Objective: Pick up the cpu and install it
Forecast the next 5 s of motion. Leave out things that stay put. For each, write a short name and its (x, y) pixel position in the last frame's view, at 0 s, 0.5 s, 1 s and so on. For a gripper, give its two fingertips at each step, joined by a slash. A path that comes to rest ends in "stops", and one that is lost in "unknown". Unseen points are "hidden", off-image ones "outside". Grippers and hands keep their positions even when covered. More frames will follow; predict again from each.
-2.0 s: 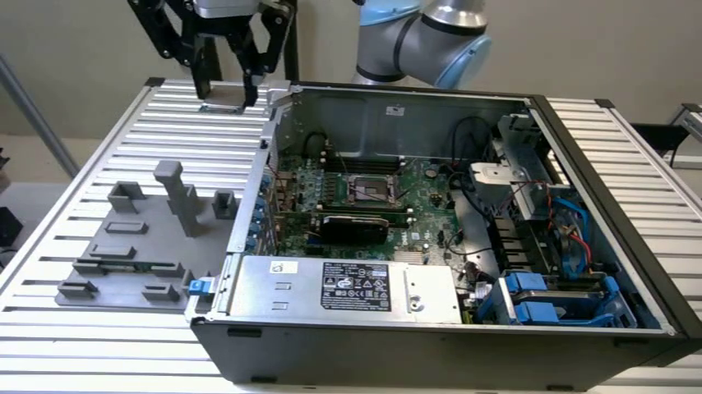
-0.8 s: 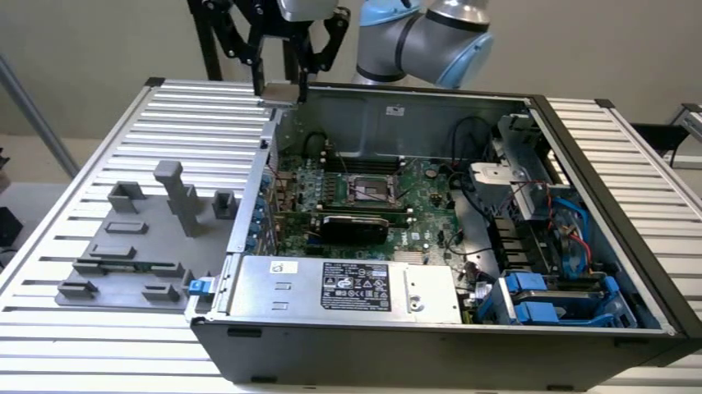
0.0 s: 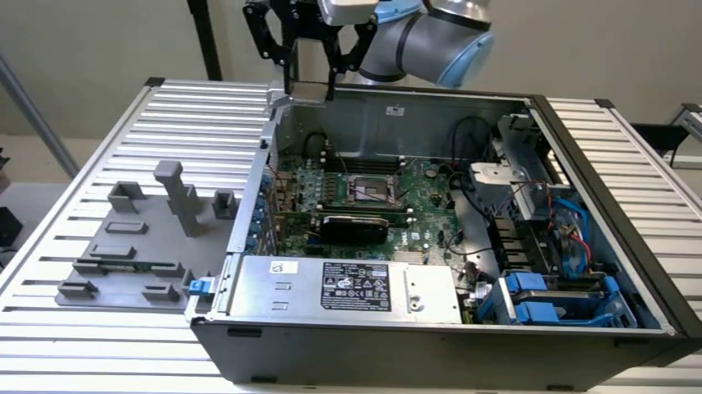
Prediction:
silver cpu chip: (309, 94) (327, 96) (343, 100) (359, 104) (365, 105) (372, 105) (378, 106) (386, 107) stops
gripper: (331, 99)/(296, 95) (348, 102)/(314, 97) (365, 106)/(331, 101) (378, 109)/(345, 105) (384, 111)/(352, 106) (388, 110)/(357, 106) (395, 110)/(364, 106) (403, 112)/(373, 108) stops

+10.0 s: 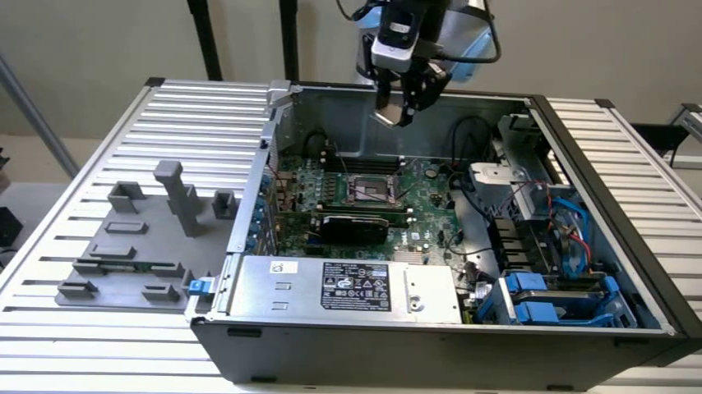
silver cpu chip: (389, 115) (389, 118) (389, 121) (389, 124) (388, 127) (387, 128) (386, 129) (384, 130) (383, 131) (380, 135) (377, 140)
gripper: (403, 126)/(383, 110) (402, 129)/(384, 113) (401, 132)/(385, 115) (400, 135)/(386, 118) (399, 139)/(388, 121) (398, 142)/(389, 123) (396, 142)/(389, 124) (389, 142)/(383, 124) (386, 143)/(381, 124) (384, 147)/(381, 128) (380, 152)/(377, 133)

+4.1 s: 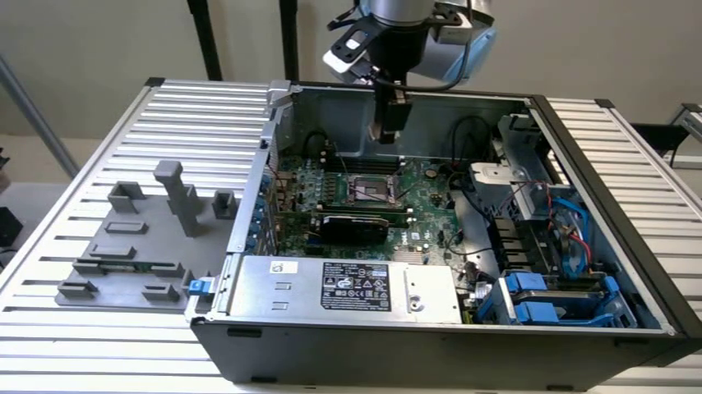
silver cpu chip: (383, 131) (380, 136) (377, 140) (374, 145) (371, 150) (371, 156) (372, 161) (372, 166) (372, 169) (372, 173) (372, 176)
gripper: (386, 144)/(381, 125) (383, 148)/(380, 129) (379, 153)/(376, 134) (375, 157)/(373, 138) (374, 163)/(372, 144) (374, 169)/(373, 150) (375, 174)/(373, 155) (375, 178)/(374, 158) (374, 181)/(373, 162) (374, 184)/(373, 165) (374, 188)/(373, 169)

